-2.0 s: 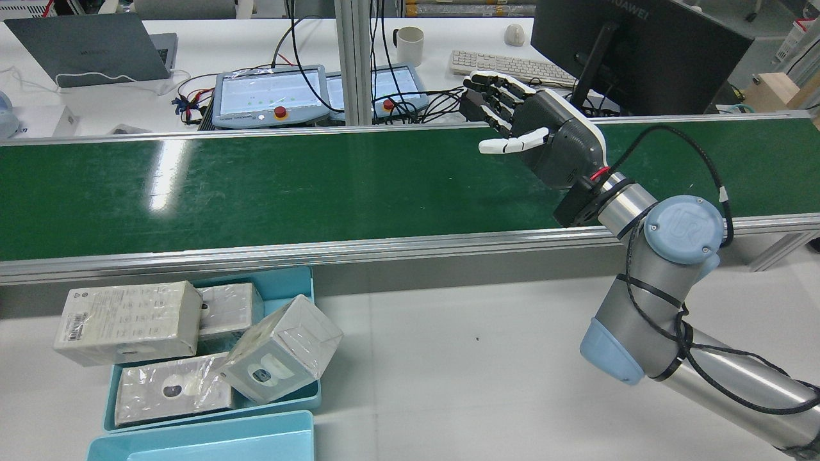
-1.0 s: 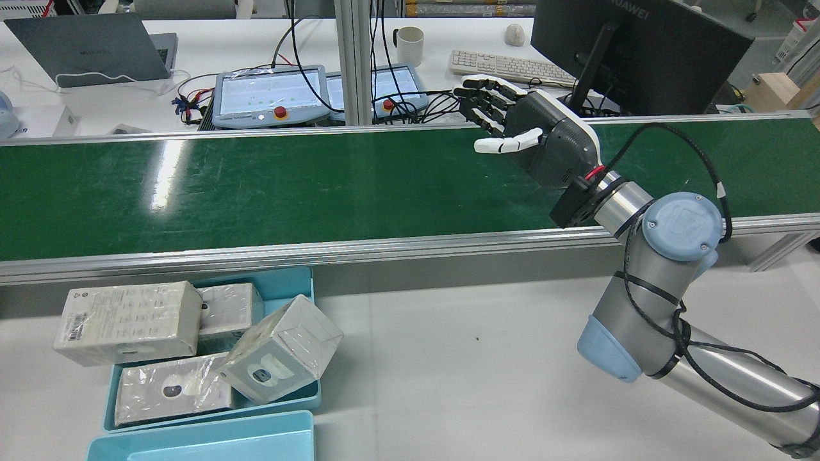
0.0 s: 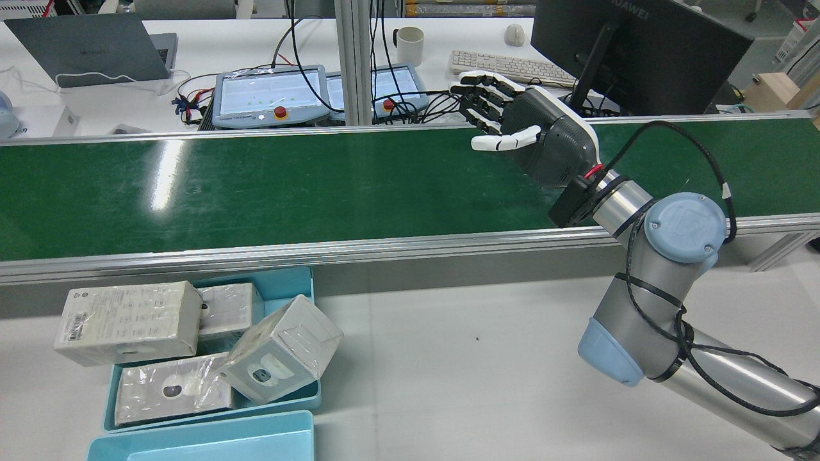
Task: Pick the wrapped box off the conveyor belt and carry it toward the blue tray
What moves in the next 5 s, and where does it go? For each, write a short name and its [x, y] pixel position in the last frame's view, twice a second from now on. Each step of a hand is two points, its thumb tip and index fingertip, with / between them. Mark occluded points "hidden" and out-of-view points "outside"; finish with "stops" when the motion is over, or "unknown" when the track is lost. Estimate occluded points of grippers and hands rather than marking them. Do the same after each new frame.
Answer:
tall white wrapped box: [128, 321] [99, 285] [47, 233] [4, 189] [11, 183] [18, 178] [36, 176] [52, 174] [72, 173] [94, 172] [114, 172]
white wrapped box with blue print: [281, 350] [213, 364] [100, 389] [5, 410] stops
blue tray holding boxes: [214, 351] [165, 365] [82, 388] [13, 407] stops
five-fingered robot hand: [471, 143]/[451, 88] [467, 147]/[447, 93] [463, 153]/[442, 100] [460, 156]/[440, 104] [469, 147]/[452, 96] [477, 139]/[463, 89] [496, 143]/[478, 84] [494, 148]/[477, 93] stops

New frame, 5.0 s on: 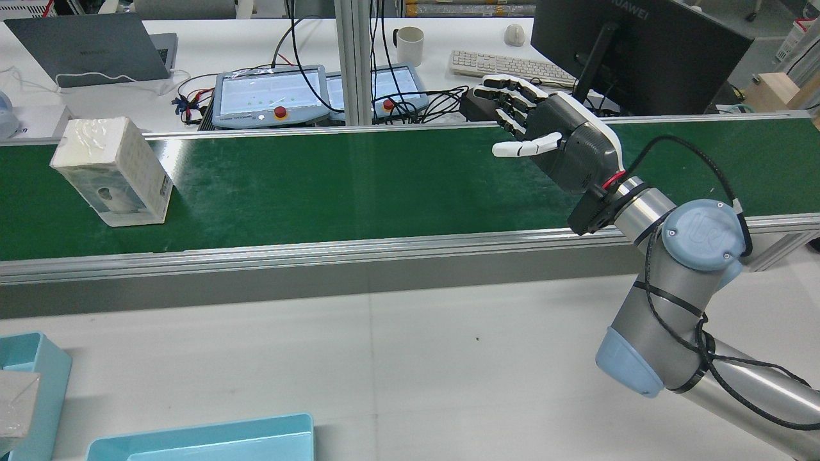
tall white wrapped box: [113, 172] [128, 171] [148, 170] [169, 169] [193, 168] [218, 167] [234, 166] [257, 165] [274, 164] [297, 163] [326, 162]
empty blue tray: [205, 446] [205, 446] [205, 446] [205, 446] [205, 446] [205, 446] [208, 445] [231, 435] [255, 410] [261, 369] [263, 356]
five-fingered robot hand: [493, 150]/[475, 92] [491, 150]/[473, 93] [491, 149]/[473, 93] [491, 149]/[473, 93] [490, 149]/[473, 92] [490, 149]/[473, 92] [491, 149]/[473, 92] [489, 149]/[471, 92] [486, 149]/[468, 94] [460, 154]/[444, 99] [426, 166]/[413, 113]

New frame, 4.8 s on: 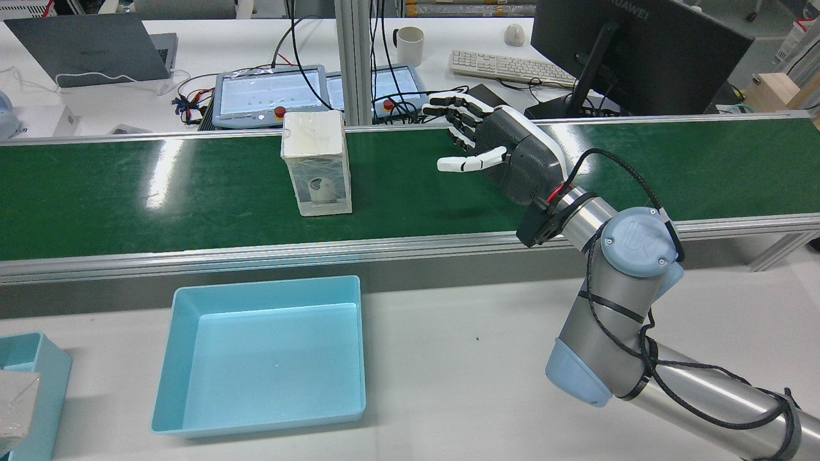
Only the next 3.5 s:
tall white wrapped box: [316, 163] [337, 161] [357, 161] [378, 160] [387, 158] [397, 163] [377, 193] [345, 231]
white wrapped box with blue print: [5, 410] [5, 410] hidden hidden [1, 351] stops
five-fingered robot hand: [438, 164]/[423, 110] [413, 169]/[403, 115] [399, 173]/[397, 118] [386, 177]/[392, 121] [381, 176]/[390, 118] [390, 187]/[393, 124] [370, 216]/[374, 145] [338, 249]/[346, 171]

